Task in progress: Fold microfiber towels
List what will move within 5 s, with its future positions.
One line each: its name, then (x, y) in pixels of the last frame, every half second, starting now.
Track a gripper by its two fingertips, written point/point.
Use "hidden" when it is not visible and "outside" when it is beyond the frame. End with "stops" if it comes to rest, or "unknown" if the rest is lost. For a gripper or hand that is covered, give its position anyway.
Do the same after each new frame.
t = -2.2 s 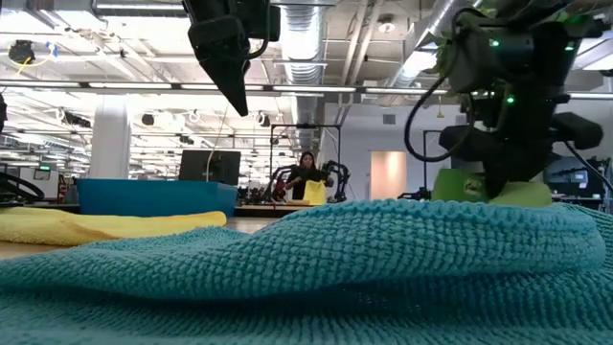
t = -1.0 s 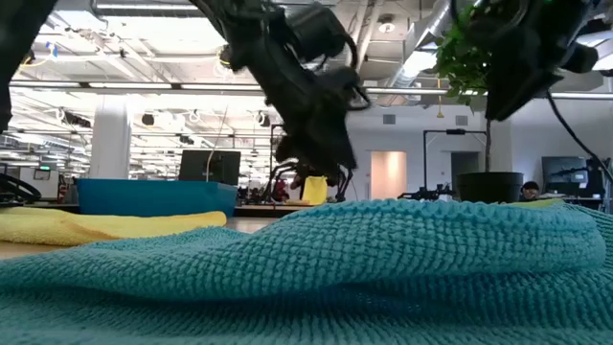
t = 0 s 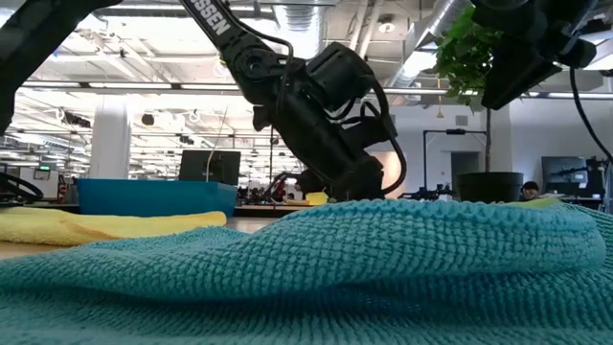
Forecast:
green microfiber towel: (456, 218) (416, 218) (361, 217) (347, 217) (347, 217) (347, 217) (347, 217) (346, 217) (344, 217) (335, 213) (325, 206)
robot's left gripper: (389, 226)/(395, 232) (345, 246)/(345, 253) (263, 236)/(259, 240) (277, 196)/(268, 199) (283, 208)/(271, 215) (284, 197)/(275, 207) (294, 219)/(289, 234) (290, 215)/(287, 231) (280, 237)/(278, 244) (272, 216)/(272, 217) (282, 189)/(282, 190)
robot's right gripper: (483, 105)/(492, 107) (483, 105)/(493, 107) (483, 105)/(492, 107) (483, 105)/(492, 107) (484, 104)/(492, 106) (466, 73)/(464, 83) (465, 36)/(455, 53) (464, 35)/(454, 53) (461, 33)/(452, 51) (461, 33)/(451, 51) (426, 103)/(416, 108)

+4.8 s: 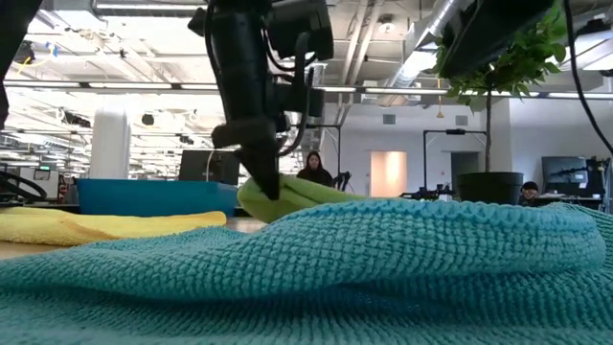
green microfiber towel: (324, 208) (328, 202) (331, 200) (340, 193) (348, 188) (351, 181) (336, 174) (312, 171) (288, 167) (267, 148) (254, 129)
robot's left gripper: (273, 198)/(273, 198) (294, 186)/(294, 186) (294, 186)/(294, 186) (311, 164)/(311, 164) (319, 158)/(319, 158) (323, 149)/(323, 149) (324, 123)/(324, 122) (291, 139)/(291, 139) (247, 143)/(247, 143) (228, 121)/(228, 121) (216, 111)/(216, 111)
robot's right gripper: (451, 70)/(440, 81) (386, 135)/(380, 135) (383, 163)/(374, 160) (367, 186)/(364, 176) (360, 183)/(359, 176) (367, 188)/(367, 181) (363, 184)/(371, 177) (372, 184)/(373, 183) (330, 143)/(330, 143) (302, 120)/(303, 120) (281, 92)/(281, 91)

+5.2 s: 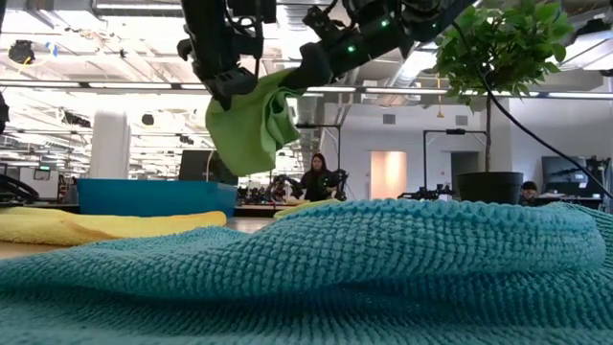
green microfiber towel: (251, 123) (222, 129) (201, 137) (200, 139) (202, 148) (202, 150) (198, 149) (195, 146) (187, 150) (178, 158) (176, 162)
robot's left gripper: (216, 112)/(216, 112) (198, 110)/(198, 110) (174, 120)/(174, 120) (170, 126)/(170, 126) (173, 135)/(173, 135) (170, 139)/(170, 139) (164, 130)/(164, 130) (158, 113)/(158, 113) (158, 131)/(158, 131) (144, 137)/(144, 137) (145, 143)/(145, 143)
robot's right gripper: (281, 87)/(281, 87) (246, 97)/(247, 97) (226, 106)/(226, 106) (221, 105)/(221, 105) (224, 114)/(224, 113) (225, 114)/(226, 113) (226, 115)/(226, 115) (221, 108)/(222, 108) (218, 115)/(218, 114) (206, 126)/(207, 125) (209, 137)/(210, 137)

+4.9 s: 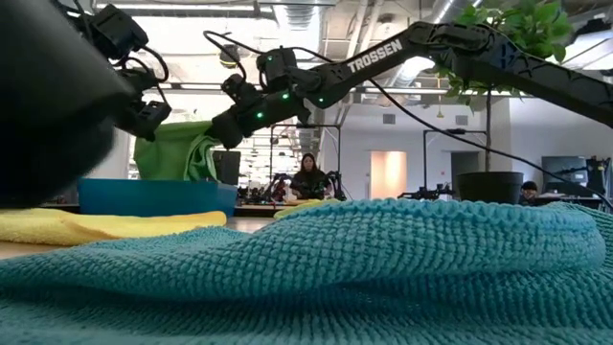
green microfiber towel: (175, 162) (177, 163) (177, 163) (169, 158) (168, 157) (174, 161) (180, 165) (164, 174) (148, 182) stops
robot's left gripper: (145, 143)/(145, 143) (145, 144)/(145, 144) (148, 144)/(148, 144) (133, 131)/(134, 131) (136, 148)/(136, 148) (150, 150)/(150, 150) (145, 158)/(145, 158) (143, 170)/(143, 170) (110, 177)/(110, 177) (127, 179)/(127, 179) (133, 180)/(133, 180)
robot's right gripper: (209, 136)/(209, 135) (210, 137)/(210, 137) (211, 137)/(211, 136) (195, 124)/(195, 123) (198, 127)/(198, 127) (215, 134)/(215, 134) (212, 137)/(213, 137) (208, 140)/(209, 140) (205, 136)/(208, 134) (213, 125)/(220, 119) (251, 103)/(251, 102)

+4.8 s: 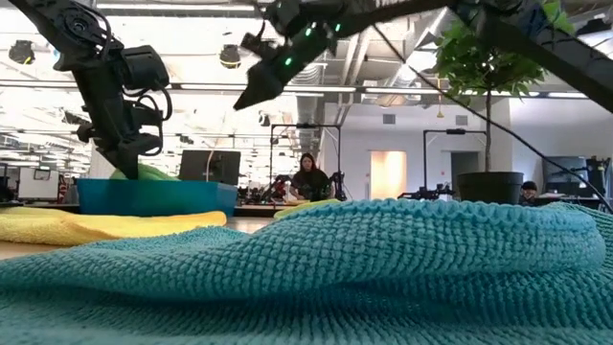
robot's left gripper: (133, 179)/(133, 179) (133, 179)/(134, 180) (132, 174)/(142, 177) (142, 167)/(151, 170) (146, 177)/(153, 182) (148, 180)/(154, 186) (155, 177)/(156, 178) (155, 177)/(156, 179) (148, 175)/(151, 181) (145, 187)/(148, 194) (160, 184)/(160, 184)
robot's right gripper: (234, 108)/(237, 105) (258, 98)/(255, 97) (265, 101)/(260, 100) (276, 86)/(272, 87) (278, 73)/(275, 74) (279, 74)/(276, 75) (282, 78)/(279, 79) stops

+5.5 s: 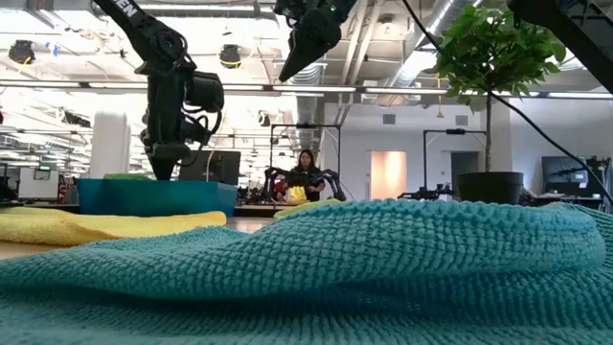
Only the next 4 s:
green microfiber towel: (147, 188) (147, 188) (147, 188) (147, 188) (163, 186) (172, 180) (171, 181) (169, 184) (167, 188)
robot's left gripper: (162, 185)/(163, 187) (155, 178)/(158, 184) (149, 181)/(151, 187) (148, 183)/(149, 188) (165, 184)/(165, 184) (181, 165)/(181, 165) (169, 169)/(169, 170) (171, 168)/(173, 174) (171, 156)/(174, 163)

